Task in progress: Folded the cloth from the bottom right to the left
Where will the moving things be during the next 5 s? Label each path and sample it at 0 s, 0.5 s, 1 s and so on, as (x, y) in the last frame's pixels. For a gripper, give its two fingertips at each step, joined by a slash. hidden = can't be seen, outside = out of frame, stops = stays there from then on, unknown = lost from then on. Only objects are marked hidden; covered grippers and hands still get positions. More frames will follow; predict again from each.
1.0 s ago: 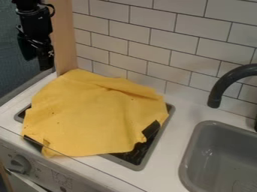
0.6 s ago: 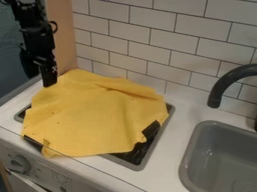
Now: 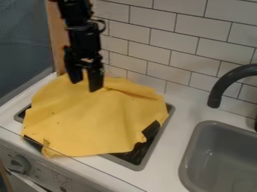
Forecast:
yellow cloth: (92, 113) (92, 113) (92, 113) (92, 113) (92, 113) (92, 113) (92, 113) (85, 110) (82, 107) (80, 107) (79, 107)
black robot gripper: (76, 81)/(96, 90) (108, 93)/(130, 104) (128, 116)/(151, 134) (139, 133)/(159, 153) (140, 137)/(156, 155) (140, 137)/(149, 146) (140, 132)/(147, 139) (126, 107)/(132, 110) (100, 90)/(107, 92) (89, 91)/(99, 97) (77, 92)/(90, 101)

